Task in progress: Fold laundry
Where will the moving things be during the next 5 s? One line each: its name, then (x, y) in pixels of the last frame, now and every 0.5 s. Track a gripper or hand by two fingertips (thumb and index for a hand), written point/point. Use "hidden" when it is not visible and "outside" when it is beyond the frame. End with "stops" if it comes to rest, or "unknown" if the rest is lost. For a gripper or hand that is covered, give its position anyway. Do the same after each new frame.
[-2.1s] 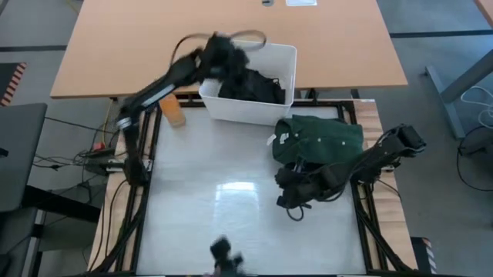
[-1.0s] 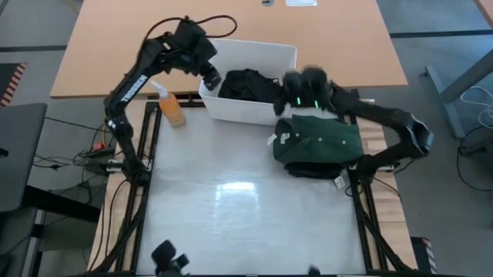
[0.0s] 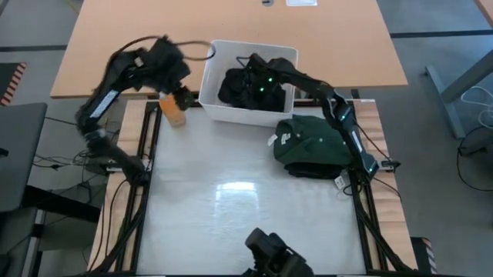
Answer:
dark navy shorts: (251, 89) (251, 89) (251, 89) (250, 89) (250, 90) (250, 90) (245, 90) (248, 95) (285, 147) (322, 199) (243, 219)
human hand on the left: outside outside outside outside (260, 271)/(252, 273) (266, 266)/(255, 268) (265, 268)/(254, 270) (270, 270)/(260, 272) outside outside outside
robot's left gripper: (182, 83)/(189, 92) (185, 114)/(190, 121) (196, 130)/(200, 138) (199, 136)/(201, 145) (199, 138)/(202, 147) (202, 137)/(205, 146) (207, 138)/(210, 147) (207, 138)/(210, 147) (209, 136)/(212, 145) (212, 151)/(214, 161) (216, 178)/(215, 187)
robot's right gripper: (247, 108)/(254, 103) (250, 102)/(250, 101) (259, 59)/(259, 58) (244, 79)/(249, 75) (243, 97)/(253, 92) (246, 105)/(255, 101) (241, 108)/(243, 107) (234, 60)/(234, 60) (298, 60)/(298, 59) (305, 166)/(304, 165) (267, 223)/(266, 222)

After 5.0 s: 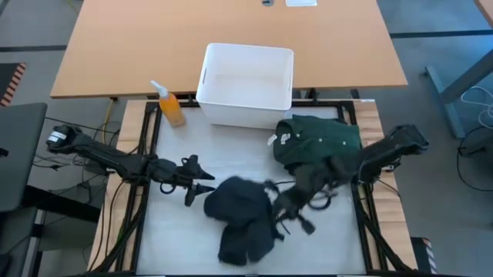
dark navy shorts: (243, 219) (243, 226) (243, 228) (243, 228) (245, 228) (249, 228) (253, 229) (257, 229) (257, 229) (257, 229) (255, 226)
robot's left gripper: (216, 178)/(215, 187) (222, 184)/(220, 194) (209, 200)/(208, 210) (202, 212)/(202, 221) (209, 217)/(210, 224) (223, 225)/(221, 230) (220, 227)/(220, 227) (220, 199)/(220, 200) (236, 194)/(233, 204) (240, 200)/(236, 210) (236, 208)/(236, 208)
robot's right gripper: (267, 223)/(266, 222) (262, 233)/(261, 230) (272, 233)/(271, 230) (280, 230)/(279, 227) (278, 228)/(278, 225) (279, 227)/(279, 224) (288, 225)/(287, 221) (291, 227)/(290, 223) (302, 213)/(302, 210) (307, 217)/(308, 206) (306, 215)/(306, 214)

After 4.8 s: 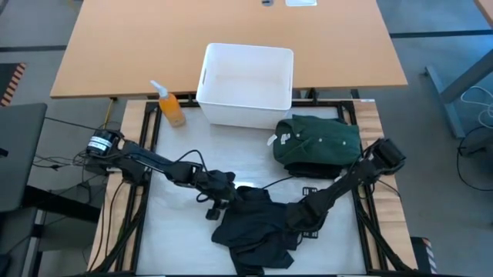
dark navy shorts: (257, 230) (253, 220) (240, 165) (238, 177) (236, 189) (235, 196) (234, 204) (233, 205) (233, 205) (234, 205) (232, 213)
robot's left gripper: (238, 204)/(236, 209) (226, 199)/(226, 199) (196, 134)/(196, 134) (178, 103)/(178, 103) (199, 212)/(199, 212) (196, 228)/(195, 231) (192, 192)/(193, 199) (203, 180)/(205, 185) (214, 139)/(216, 144) (217, 142)/(219, 147) (209, 158)/(209, 158)
robot's right gripper: (307, 217)/(307, 213) (300, 208)/(300, 208) (296, 138)/(296, 137) (283, 103)/(283, 102) (290, 220)/(290, 219) (291, 245)/(291, 240) (287, 239)/(286, 233) (286, 235)/(285, 229) (284, 230)/(283, 224) (286, 232)/(285, 226) (287, 228)/(287, 221)

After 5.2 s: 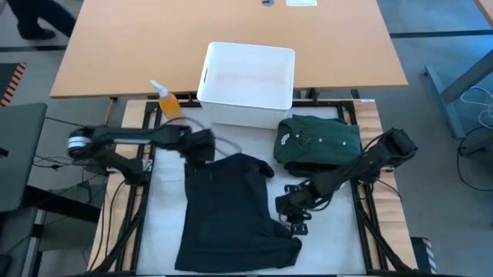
dark navy shorts: (230, 219) (231, 222) (229, 222) (229, 222) (229, 221) (229, 221) (228, 212) (227, 189) (230, 183) (239, 202) (233, 185)
human hand on the right: outside outside outside outside (345, 10)/(341, 17) (372, 28)/(367, 36) (387, 39)/(382, 46) outside outside outside outside
robot's left gripper: (205, 165)/(205, 165) (203, 179)/(203, 179) (184, 183)/(184, 183) (189, 193)/(189, 193) (188, 197)/(188, 197) (187, 197)/(187, 197) (186, 184)/(186, 184) (186, 152)/(186, 152) (181, 160)/(181, 160) (168, 187)/(168, 187) (183, 145)/(183, 145)
robot's right gripper: (286, 224)/(285, 217) (247, 175)/(247, 170) (272, 186)/(272, 186) (274, 195)/(275, 192) (250, 165)/(249, 158) (245, 163)/(242, 154) (260, 160)/(260, 159) (277, 126)/(278, 126) (281, 145)/(281, 144) (309, 171)/(309, 170) (281, 127)/(281, 126)

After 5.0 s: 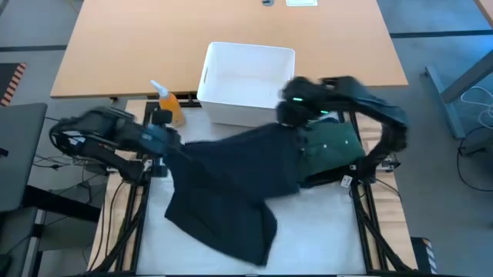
dark navy shorts: (233, 185) (224, 182) (220, 187) (218, 193) (218, 193) (218, 193) (231, 195) (239, 205) (241, 210) stops
robot's left gripper: (183, 145)/(183, 145) (172, 159)/(172, 159) (171, 193)/(171, 193) (168, 201)/(167, 205) (192, 192)/(192, 197) (208, 189)/(208, 194) (219, 181)/(220, 185) (239, 199)/(239, 199) (242, 207)/(242, 207) (240, 208)/(240, 208) (221, 186)/(221, 186)
robot's right gripper: (281, 127)/(281, 126) (272, 160)/(272, 160) (263, 217)/(263, 217) (271, 228)/(270, 221) (271, 214)/(265, 206) (263, 209)/(257, 203) (271, 207)/(271, 206) (260, 221)/(260, 221) (270, 234)/(268, 231) (277, 242)/(270, 233) (278, 241)/(271, 231)

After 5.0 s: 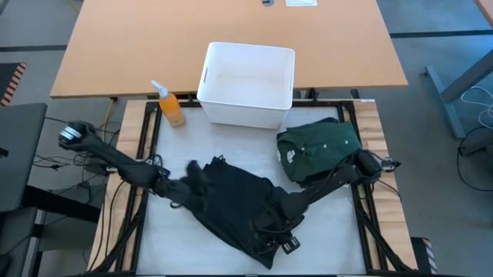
dark navy shorts: (237, 209) (236, 209) (235, 209) (243, 211) (249, 214) (243, 213) (239, 210) (243, 212) (245, 213) (242, 216) (229, 182)
robot's left gripper: (221, 186)/(221, 186) (190, 177)/(195, 183) (184, 181)/(192, 189) (191, 201)/(198, 208) (192, 201)/(194, 203) (189, 194)/(189, 194) (189, 189)/(189, 190) (192, 194)/(192, 194) (193, 194)/(193, 195) (193, 193)/(193, 193) (185, 151)/(185, 151)
robot's right gripper: (278, 241)/(271, 231) (287, 244)/(282, 233) (291, 244)/(286, 234) (299, 238)/(295, 227) (290, 225)/(285, 214) (242, 192)/(237, 183) (217, 161)/(215, 152) (222, 169)/(221, 156) (221, 175)/(222, 162) (219, 180)/(219, 179) (219, 140)/(219, 138)

